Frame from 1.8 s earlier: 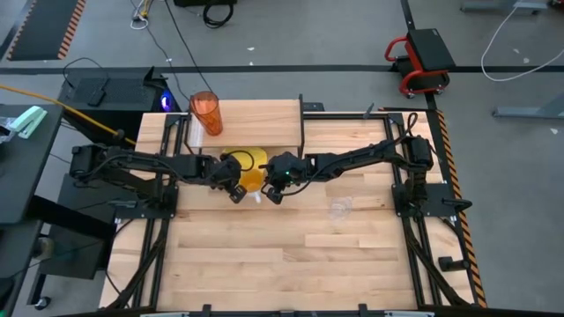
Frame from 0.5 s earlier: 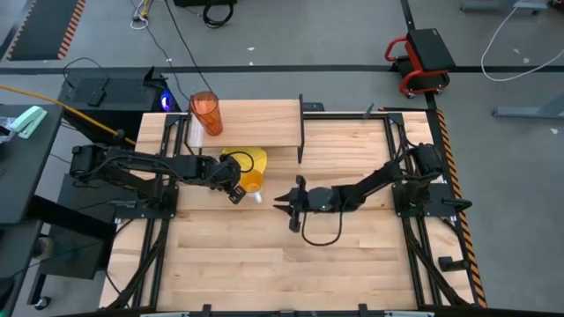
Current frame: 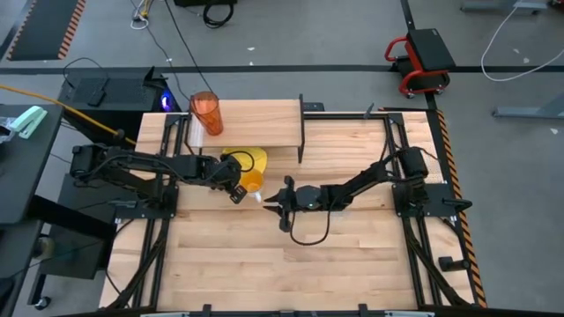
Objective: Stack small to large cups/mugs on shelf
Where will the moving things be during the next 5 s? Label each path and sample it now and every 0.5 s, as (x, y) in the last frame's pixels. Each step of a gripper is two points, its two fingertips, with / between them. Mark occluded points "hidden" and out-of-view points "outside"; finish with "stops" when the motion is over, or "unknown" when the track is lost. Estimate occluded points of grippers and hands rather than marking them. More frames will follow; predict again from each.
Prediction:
yellow mug with white handle: (252, 182) (253, 180) (253, 180) (254, 180) (256, 178) (256, 177) (256, 178) (254, 177) (252, 174) (251, 164) (246, 135)
robot's left gripper: (237, 182)/(238, 182) (238, 182)/(239, 183) (239, 181)/(240, 182) (239, 181)/(240, 182) (241, 181)/(242, 182) (243, 181)/(243, 182) (238, 183)/(238, 183) (223, 187)/(223, 187) (208, 187)/(208, 187) (204, 188)/(205, 188) (212, 186)/(213, 187)
robot's right gripper: (263, 207)/(264, 201) (261, 202)/(262, 197) (260, 201)/(262, 195) (259, 200)/(260, 195) (259, 196)/(260, 194) (259, 195)/(259, 194) (258, 197)/(258, 196) (256, 196)/(256, 195) (256, 195)/(257, 194) (256, 184)/(256, 183) (250, 156)/(250, 155)

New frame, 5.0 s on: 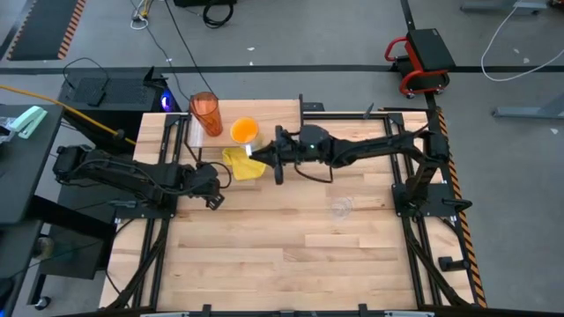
yellow mug with white handle: (246, 135) (244, 122) (260, 223) (280, 273) (289, 279) stops
robot's left gripper: (212, 186)/(213, 187) (213, 186)/(214, 186) (225, 180)/(226, 180) (252, 166)/(253, 167) (256, 165)/(256, 165) (261, 176)/(261, 176) (262, 186)/(263, 188) (262, 190)/(263, 192) (262, 191)/(263, 192) (261, 202)/(261, 203) (261, 203)/(261, 204)
robot's right gripper: (250, 156)/(250, 155) (249, 141)/(249, 141) (248, 141)/(248, 141) (249, 166)/(249, 166) (261, 162)/(261, 162) (283, 181)/(283, 180) (324, 239)/(323, 238) (316, 260)/(316, 256) (313, 271)/(312, 262) (313, 284)/(310, 274) (302, 276)/(300, 267)

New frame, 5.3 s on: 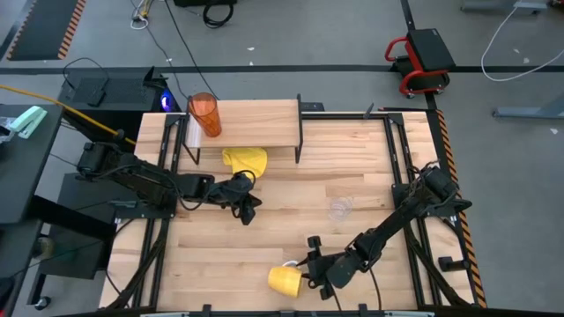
yellow mug with white handle: (285, 279) (285, 279) (280, 273) (281, 256) (279, 227) (287, 221) (292, 219) (294, 225) (296, 231) (298, 231) (301, 227)
robot's right gripper: (298, 276)/(296, 266) (293, 266)/(292, 263) (287, 260)/(286, 259) (287, 242)/(287, 242) (287, 211)/(286, 211) (296, 201)/(296, 201) (306, 209)/(306, 209) (307, 217)/(307, 217) (304, 219)/(304, 219) (300, 219)/(300, 219) (308, 213)/(308, 213)

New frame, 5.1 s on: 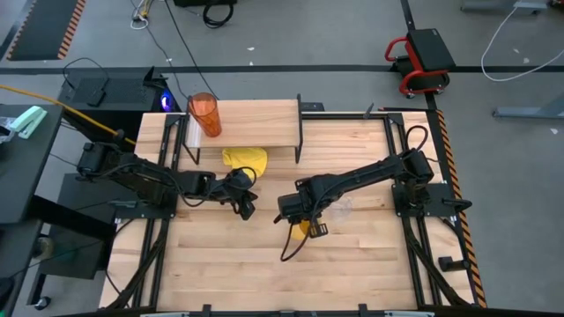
yellow mug with white handle: (302, 226) (298, 224) (294, 222) (291, 220) (289, 217) (289, 216) (292, 217) (285, 219) (279, 222) (274, 225) (274, 225)
small clear plastic cup: (340, 208) (340, 208) (340, 208) (340, 208) (340, 208) (340, 210) (340, 214) (333, 211) (326, 207) (320, 204) (320, 202)
robot's right gripper: (308, 213)/(308, 213) (303, 215)/(303, 214) (296, 216)/(295, 213) (291, 211)/(290, 208) (290, 207)/(288, 200) (305, 197)/(305, 191) (325, 231)/(326, 226) (306, 214)/(307, 210) (287, 230)/(287, 227) (295, 230)/(296, 227) (300, 216)/(300, 214)

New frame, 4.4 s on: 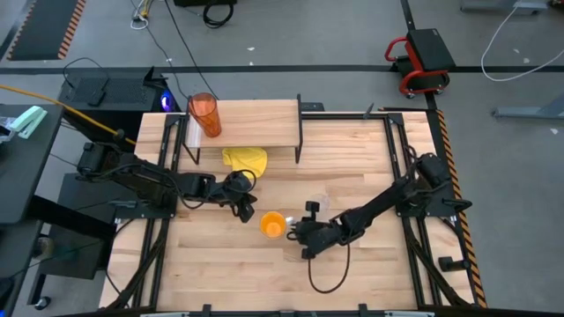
small clear plastic cup: (320, 204) (320, 203) (319, 197) (318, 190) stops
robot's left gripper: (256, 199)/(256, 200) (256, 199)/(256, 199) (256, 199)/(256, 200) (256, 199)/(256, 199) (252, 206)/(252, 207) (254, 236)/(254, 236) (260, 236)/(260, 236) (265, 227)/(265, 228) (263, 225)/(264, 226) (261, 227)/(261, 228) (260, 244)/(260, 246)
robot's right gripper: (292, 229)/(292, 225) (298, 219)/(298, 217) (305, 205)/(306, 204) (304, 204)/(304, 203) (298, 212)/(298, 212) (292, 223)/(292, 223) (287, 236)/(287, 236) (285, 239)/(285, 239) (284, 238)/(284, 237) (288, 238)/(288, 238) (303, 253)/(303, 253)

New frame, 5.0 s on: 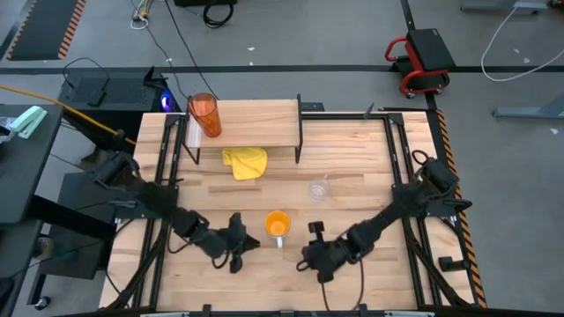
yellow mug with white handle: (278, 225) (278, 224) (279, 223) (278, 223) (278, 222) (279, 220) (279, 219) (276, 201) (272, 179) (267, 156) (258, 125)
robot's left gripper: (260, 244)/(260, 246) (272, 239)/(273, 245) (276, 242)/(276, 249) (277, 243)/(277, 250) (280, 241)/(279, 249) (282, 240)/(282, 246) (283, 239)/(283, 242) (287, 234)/(287, 236) (291, 221)/(292, 224) (273, 172)/(274, 175) (264, 142)/(265, 144)
robot's right gripper: (303, 253)/(303, 253) (298, 242)/(298, 239) (288, 242)/(288, 238) (283, 243)/(283, 240) (280, 241)/(279, 238) (279, 240)/(279, 237) (281, 243)/(280, 240) (315, 257)/(315, 256) (327, 253)/(327, 252) stops

